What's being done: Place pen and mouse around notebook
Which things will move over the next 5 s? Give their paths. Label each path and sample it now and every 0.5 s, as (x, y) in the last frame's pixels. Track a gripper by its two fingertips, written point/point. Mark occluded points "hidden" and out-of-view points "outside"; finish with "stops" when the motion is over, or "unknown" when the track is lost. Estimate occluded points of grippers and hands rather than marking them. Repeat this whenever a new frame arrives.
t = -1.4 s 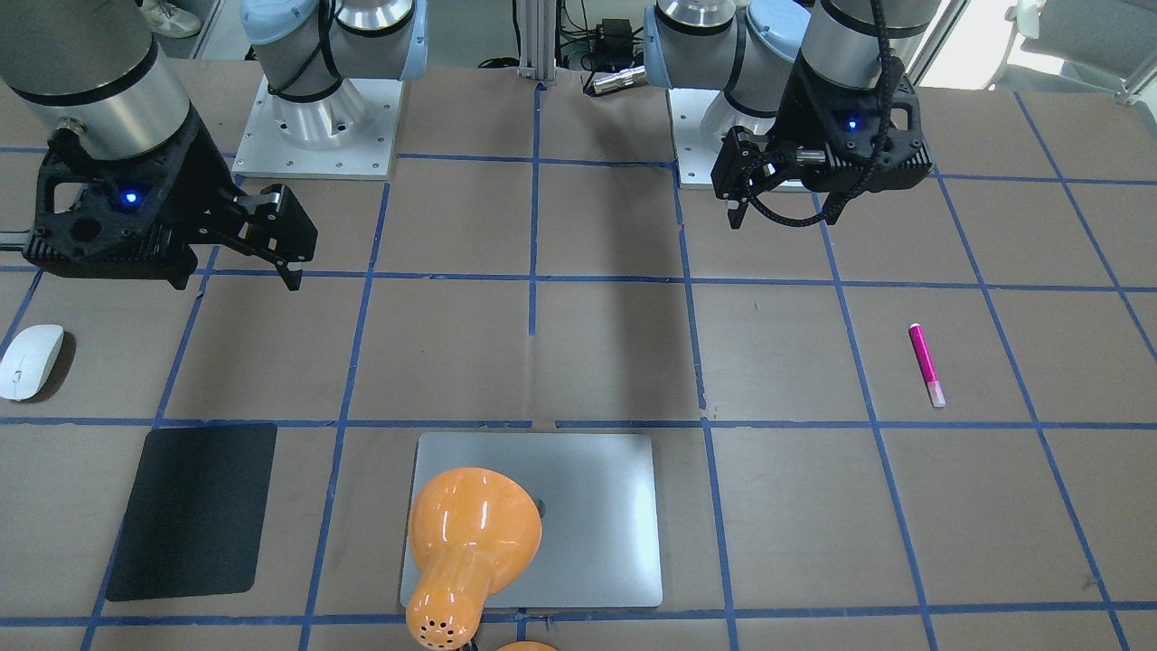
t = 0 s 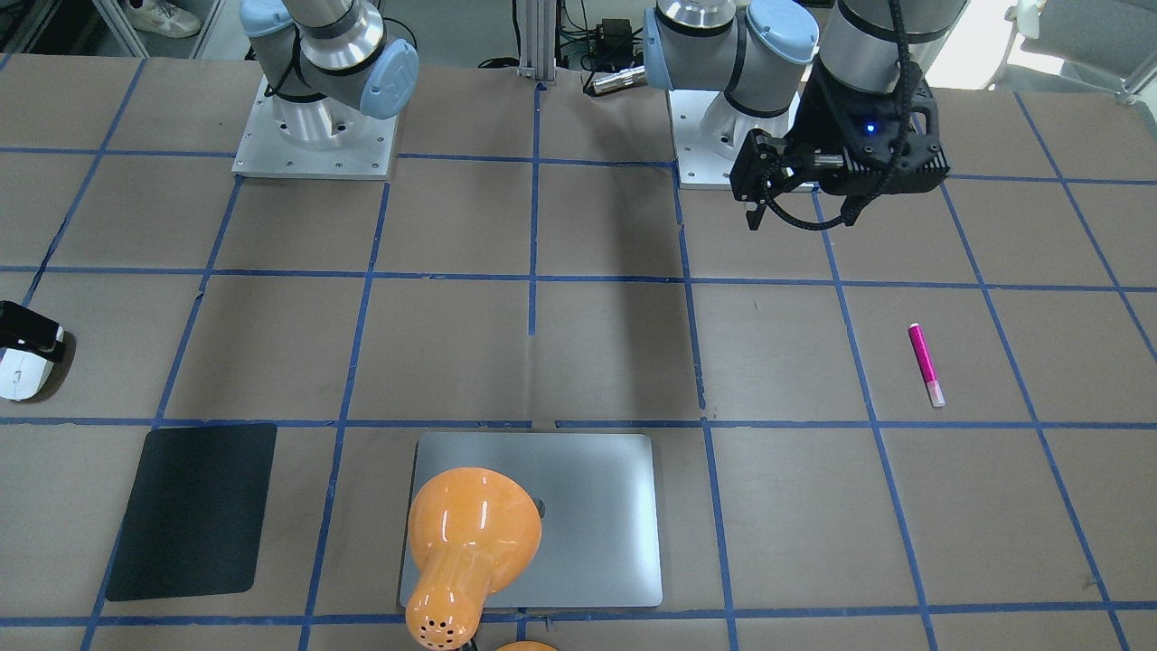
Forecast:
white computer mouse: (31, 362) (31, 362) (31, 362) (26, 363) (16, 365) (6, 368) (60, 431) (141, 498) (194, 513) (210, 517) (210, 517)
pink pen: (926, 365) (926, 365) (926, 365) (926, 365) (926, 364) (926, 364) (908, 358) (880, 350) (853, 345) (835, 344) (807, 347)
robot's left gripper: (842, 224)/(756, 228) (960, 272)/(883, 278) (986, 347)/(922, 347) (961, 364)/(909, 362) (940, 368)/(911, 367) (928, 368)/(918, 368) (917, 360)/(907, 361) (879, 353)/(869, 354) (858, 348)/(848, 350) (840, 347)/(830, 349) (816, 350)/(807, 353)
robot's right gripper: (60, 355)/outside (25, 357)/outside (47, 363)/outside (66, 353)/(1, 350) (59, 357)/outside (36, 360)/outside (64, 421)/(10, 420) (206, 490)/(155, 492) (228, 503)/(179, 505) (236, 496)/(161, 498) (199, 465)/(115, 468)

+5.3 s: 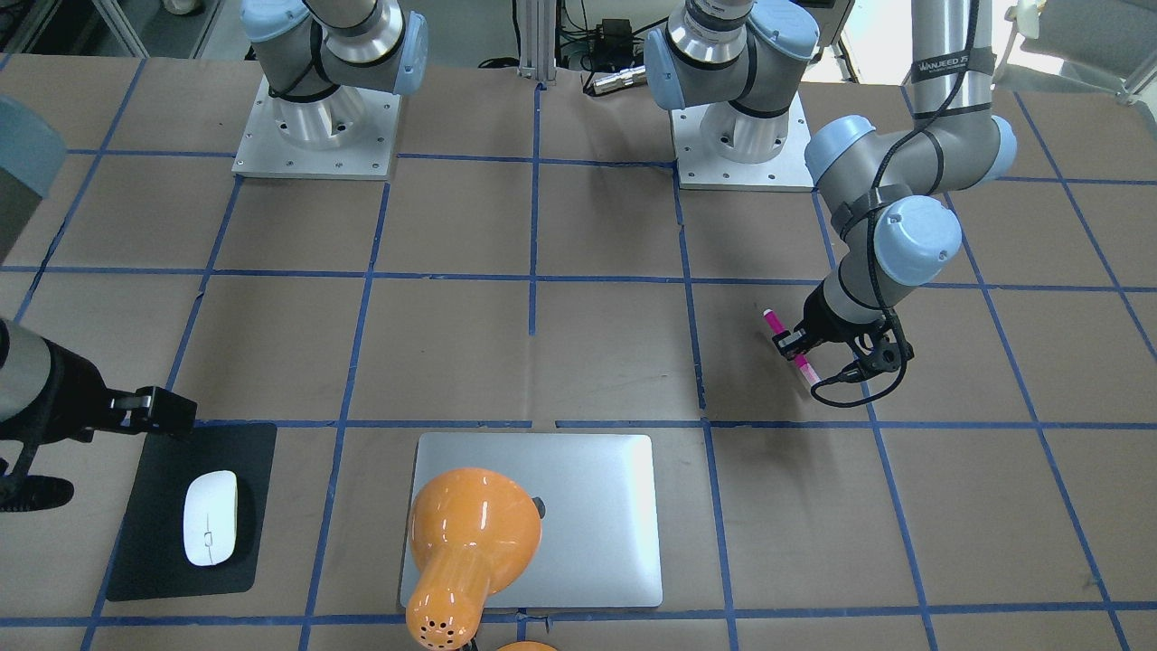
pink pen: (790, 349) (689, 350) (607, 349) (576, 344) (544, 338) (526, 335) stops
robot's left gripper: (795, 350)/(786, 355) (711, 354)/(703, 360) (592, 341)/(586, 350) (539, 330)/(536, 340) (538, 318)/(530, 351) (596, 274)/(554, 316) (722, 231)/(657, 246) (803, 214)/(725, 220) stops
robot's right gripper: (191, 429)/(100, 430) (284, 318)/(186, 314) (314, 299)/(217, 297) (286, 298)/(188, 295) (283, 297)/(184, 295) (281, 297)/(182, 294) (294, 288)/(197, 283) (305, 279)/(212, 273) (302, 285)/(209, 279) stops

